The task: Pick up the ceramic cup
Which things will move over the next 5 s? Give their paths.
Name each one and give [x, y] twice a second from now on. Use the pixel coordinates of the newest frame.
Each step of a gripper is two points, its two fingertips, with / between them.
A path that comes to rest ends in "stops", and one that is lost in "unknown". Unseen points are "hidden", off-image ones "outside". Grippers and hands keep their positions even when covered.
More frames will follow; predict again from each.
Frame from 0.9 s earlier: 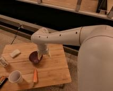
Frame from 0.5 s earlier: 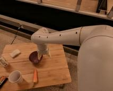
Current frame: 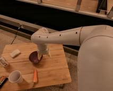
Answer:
robot's right gripper: [39, 59]/[50, 58] [39, 59]/[50, 58] [39, 59]/[50, 58] [39, 59]/[50, 58] [39, 59]/[50, 58] [39, 59]/[50, 57] [31, 62]/[42, 57] [22, 69]/[34, 61] [16, 75]/[27, 65] [13, 76]/[23, 66] [13, 76]/[23, 66]

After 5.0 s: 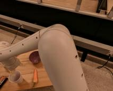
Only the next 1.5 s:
robot's right gripper: [13, 76]/[23, 66] [16, 77]/[24, 67] [20, 74]/[22, 71] [19, 72]/[20, 72]

